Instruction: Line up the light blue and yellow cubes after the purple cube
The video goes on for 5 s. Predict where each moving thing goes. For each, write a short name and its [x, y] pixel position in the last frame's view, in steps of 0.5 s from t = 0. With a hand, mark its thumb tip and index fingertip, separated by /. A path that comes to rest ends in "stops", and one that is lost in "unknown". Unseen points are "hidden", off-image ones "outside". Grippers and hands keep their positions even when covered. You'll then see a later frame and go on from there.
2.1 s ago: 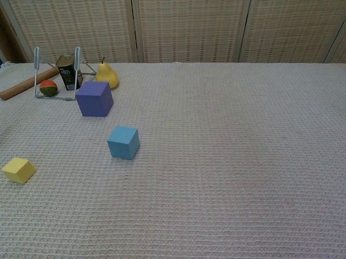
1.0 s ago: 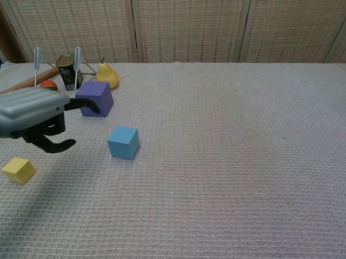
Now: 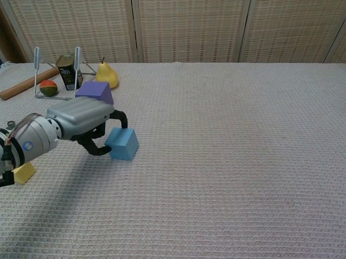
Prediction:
light blue cube: [122, 144] [89, 123] [82, 114] [86, 116] [84, 116] [85, 118] [85, 118] [85, 117] [86, 115] stops
grey and black robot hand: [110, 148]/[125, 128] [78, 128]/[91, 108] [71, 120]/[81, 101] [76, 121]/[86, 102] [74, 121]/[86, 102] [73, 123]/[85, 104] [63, 139]/[74, 125] [64, 136]/[78, 128] [67, 132]/[83, 124] [68, 132]/[83, 122] [54, 148]/[74, 128]

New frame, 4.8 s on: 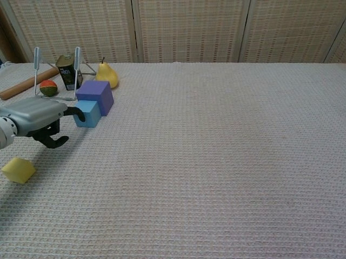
yellow cube: [19, 170] [19, 170] [19, 170] [19, 170] [19, 169] [36, 148] [72, 131] stops
grey and black robot hand: [68, 138]/[84, 121] [35, 162]/[58, 138] [6, 182]/[34, 153] [10, 179]/[29, 159] [10, 174]/[23, 158] [27, 152]/[38, 137] [65, 133]/[74, 120] [65, 132]/[74, 119] [66, 131]/[75, 118] [52, 137]/[64, 123] [43, 142]/[57, 135]

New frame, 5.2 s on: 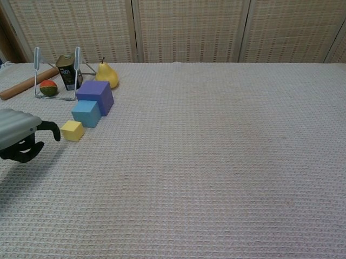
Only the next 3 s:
yellow cube: [72, 131] [74, 130] [75, 127] [77, 126] stops
grey and black robot hand: [43, 143]/[58, 140] [49, 142]/[67, 136] [53, 141]/[70, 134] [55, 139]/[72, 133] [57, 140]/[72, 134] [57, 142]/[75, 134] [56, 146]/[76, 133]

